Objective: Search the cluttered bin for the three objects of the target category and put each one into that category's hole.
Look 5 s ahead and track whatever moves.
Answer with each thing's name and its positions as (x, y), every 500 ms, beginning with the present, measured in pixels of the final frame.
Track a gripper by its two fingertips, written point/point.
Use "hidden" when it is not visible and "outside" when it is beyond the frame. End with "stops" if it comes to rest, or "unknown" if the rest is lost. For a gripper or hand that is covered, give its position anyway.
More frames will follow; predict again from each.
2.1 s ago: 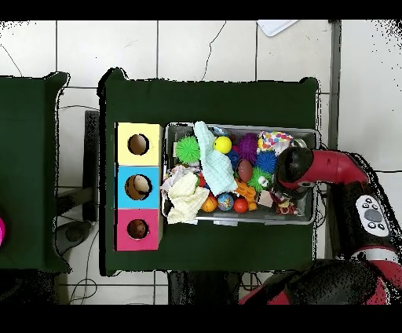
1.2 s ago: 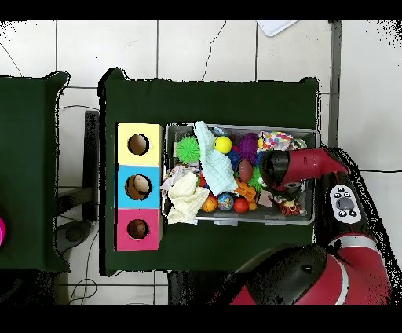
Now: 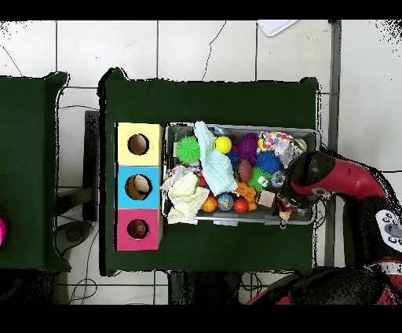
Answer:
yellow plush keychain toy: (286, 212) (286, 200) (285, 197) (284, 196) (284, 197) (283, 193) (289, 191) (295, 178) (297, 166) (291, 159) (281, 154)
gripper: (279, 212)/(287, 206) (280, 201)/(289, 195) (281, 201)/(289, 195) (283, 202)/(291, 195) (285, 202)/(292, 194) (292, 196)/(293, 194) (290, 192)/(291, 191) (294, 183)/(296, 182) (297, 167)/(299, 166) (289, 158)/(291, 158) (277, 155)/(279, 154)

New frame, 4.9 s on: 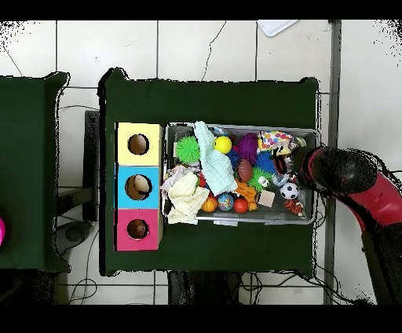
yellow plush keychain toy: (285, 154) (269, 164) (254, 177) (236, 190) (215, 201) (199, 202) (185, 207) (173, 215) (177, 216) (186, 215) (174, 227)
gripper: (280, 155)/(282, 154) (264, 158)/(266, 157) (250, 176)/(252, 175) (227, 192)/(229, 192) (207, 204)/(209, 204) (190, 207)/(192, 207) (182, 208)/(184, 208) (170, 218)/(172, 218) (175, 217)/(177, 218) (184, 214)/(186, 215) (170, 229)/(172, 230)

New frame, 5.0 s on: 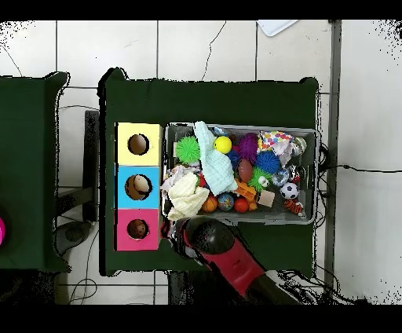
yellow plush keychain toy: (174, 227) (172, 232) (172, 233) (170, 234) (166, 235) (165, 228) (162, 217) (157, 212) (155, 211) (153, 212) (151, 213)
gripper: (171, 228)/(173, 229) (169, 233)/(171, 234) (172, 232)/(173, 232) (171, 232)/(173, 232) (166, 235)/(168, 235) (165, 229)/(167, 230) (160, 216)/(162, 217) (156, 209)/(158, 209) (153, 210)/(154, 211) stops

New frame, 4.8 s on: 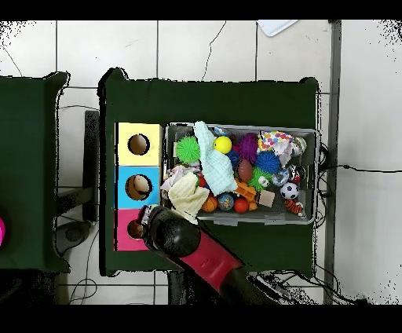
yellow plush keychain toy: (151, 213) (151, 214) (151, 215) (151, 220) (152, 232) (142, 257) (146, 246) (151, 235) (144, 241) (132, 251) (128, 255)
gripper: (152, 211)/(154, 211) (152, 212)/(154, 212) (153, 213)/(154, 213) (153, 214)/(155, 214) (154, 231)/(156, 231) (147, 255)/(149, 255) (147, 244)/(149, 245) (153, 232)/(155, 232) (143, 240)/(145, 240) (129, 252)/(131, 252) (127, 252)/(129, 253)

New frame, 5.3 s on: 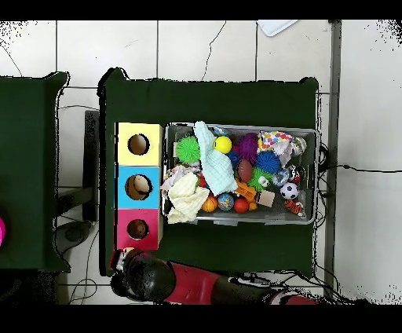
yellow plush keychain toy: (128, 254) (129, 253) (130, 250) (134, 247) (136, 243) (134, 239) (130, 237) (130, 232) (134, 229) stops
gripper: (127, 253)/(129, 253) (128, 251)/(130, 252) (130, 248)/(132, 249) (135, 242)/(137, 243) (135, 241)/(137, 241) (132, 237)/(134, 238) (130, 238)/(132, 239) (121, 237)/(133, 239) (125, 236)/(137, 238) (134, 238)/(147, 240) (145, 240)/(157, 243)

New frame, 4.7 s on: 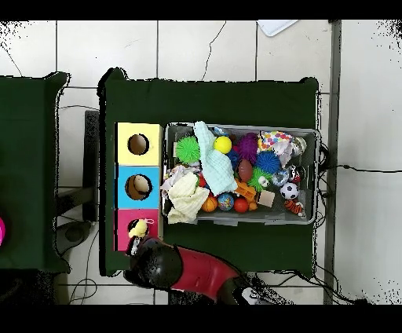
gripper: (140, 239)/(152, 242) (149, 240)/(162, 243) (164, 232)/(177, 234) (191, 208)/(204, 210) (220, 194)/(233, 196) (249, 197)/(262, 198) (269, 206)/(281, 205) (279, 207)/(291, 205) (286, 206)/(297, 204) (288, 204)/(299, 201) (291, 202)/(301, 199)

